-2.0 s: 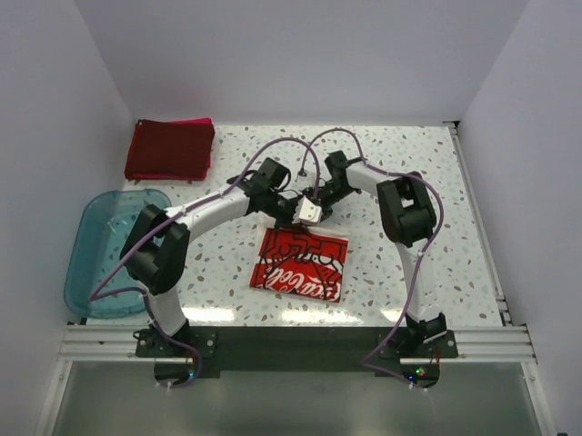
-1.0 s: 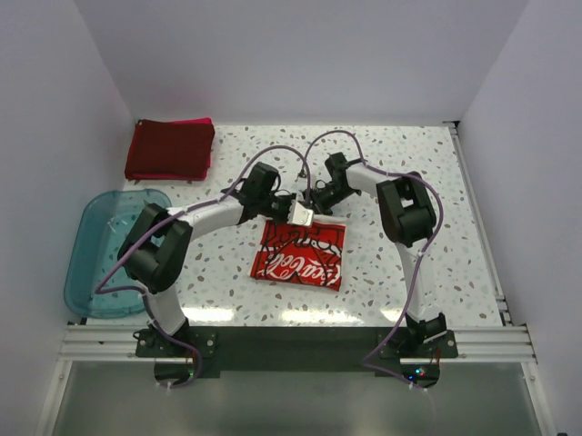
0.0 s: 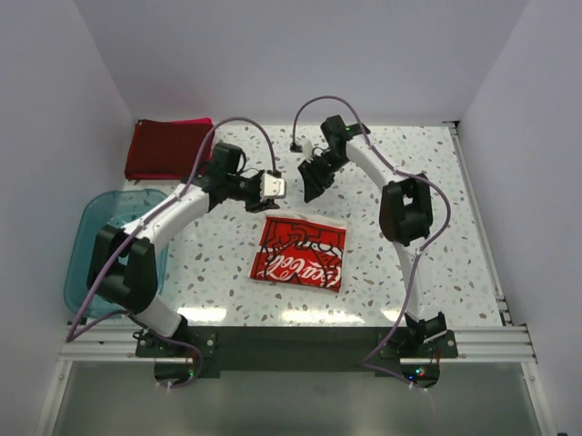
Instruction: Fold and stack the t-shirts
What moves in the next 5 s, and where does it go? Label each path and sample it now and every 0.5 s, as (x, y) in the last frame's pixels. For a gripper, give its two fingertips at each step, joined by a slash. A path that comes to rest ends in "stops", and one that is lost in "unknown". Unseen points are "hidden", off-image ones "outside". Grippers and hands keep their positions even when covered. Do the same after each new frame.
red and white Coca-Cola t-shirt: (299, 252) (299, 252) (299, 252) (299, 252) (299, 252) (299, 250) (297, 249) (296, 249) (296, 248) (299, 233) (301, 217)
robot's left gripper: (279, 194)/(279, 206) (270, 193)/(271, 203) (272, 209)/(272, 217) (272, 212)/(272, 219) (272, 211)/(273, 216) (269, 212)/(269, 213) (267, 213)/(267, 214) (267, 213)/(267, 213) (264, 212)/(264, 212) (263, 200)/(263, 200) (265, 188)/(265, 189)
robot's right gripper: (306, 201)/(309, 197) (330, 211)/(335, 205) (334, 224)/(338, 218) (341, 232)/(345, 226) (343, 229)/(347, 223) (346, 223)/(346, 223) (342, 223)/(347, 217) (338, 223)/(341, 221) (344, 219)/(344, 219) (348, 206)/(348, 206) (345, 193)/(345, 193)

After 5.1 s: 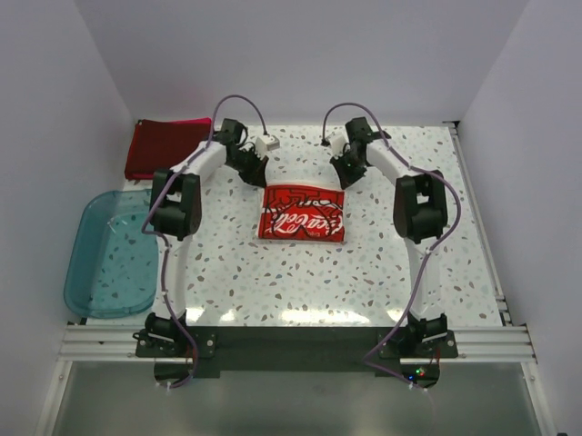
robot's left gripper: (264, 185)/(265, 185) (241, 162)/(257, 177) (270, 184)/(281, 196) (281, 233)/(291, 230) (269, 232)/(277, 225) (274, 229)/(283, 228) (263, 232)/(271, 228) (281, 180)/(290, 179) (258, 176)/(269, 172) (214, 173)/(237, 171) (210, 204)/(234, 201)
robot's right gripper: (345, 187)/(345, 187) (341, 178)/(361, 164) (312, 198)/(328, 190) (301, 231)/(315, 235) (319, 228)/(331, 236) (313, 243)/(325, 246) (326, 245)/(338, 251) (308, 185)/(319, 186) (318, 189)/(333, 187) (272, 209)/(281, 192) (264, 234)/(270, 220)

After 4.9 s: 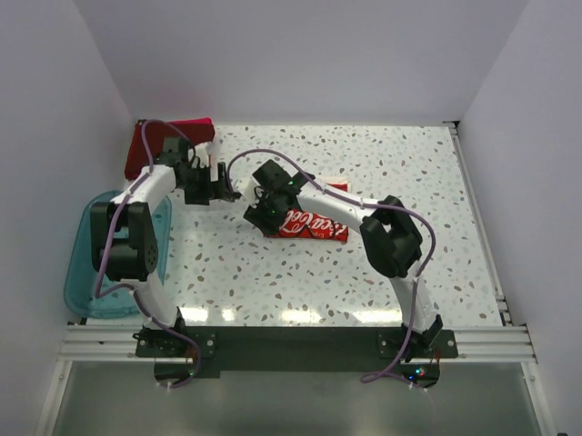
red and white Coca-Cola t-shirt: (306, 209) (307, 208) (309, 207) (313, 204) (312, 204) (311, 205) (295, 202) (265, 183) (226, 156) (212, 149) (206, 135)
robot's left gripper: (210, 203)/(234, 200) (211, 207)/(235, 201) (226, 214)/(246, 204) (251, 210)/(264, 194) (274, 207)/(284, 189) (284, 200)/(291, 186) (285, 195)/(285, 194) (251, 169)/(252, 168) (222, 142)/(223, 142) (207, 132)/(209, 132) (203, 120)/(204, 120)
robot's right gripper: (265, 233)/(271, 220) (263, 238)/(268, 227) (269, 228)/(269, 227) (275, 210)/(275, 209) (273, 211)/(273, 210) (271, 210)/(271, 209) (268, 211)/(272, 205) (285, 193)/(301, 174) (295, 202)/(312, 183) (297, 204)/(314, 184) (302, 206)/(319, 186)

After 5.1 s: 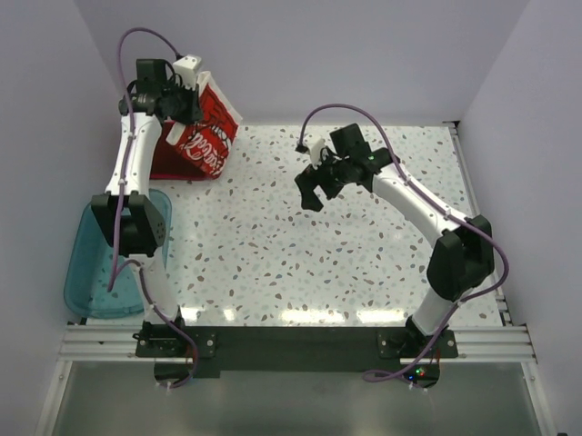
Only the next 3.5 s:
red and white Coca-Cola t-shirt: (205, 130) (203, 129) (194, 135) (183, 141) (177, 144) (175, 145) (168, 144) (161, 144)
robot's left gripper: (201, 115)/(202, 116) (199, 114)/(201, 114) (181, 118)/(182, 118) (162, 123)/(163, 123) (152, 136)/(153, 136) (126, 135)/(151, 140) (97, 85)/(134, 91) (233, 135)/(259, 153)
robot's right gripper: (303, 207)/(320, 186) (304, 207)/(321, 186) (302, 206)/(319, 185) (299, 202)/(316, 182) (297, 201)/(314, 181) (299, 202)/(316, 183) (328, 189)/(348, 171) (371, 197)/(397, 186)

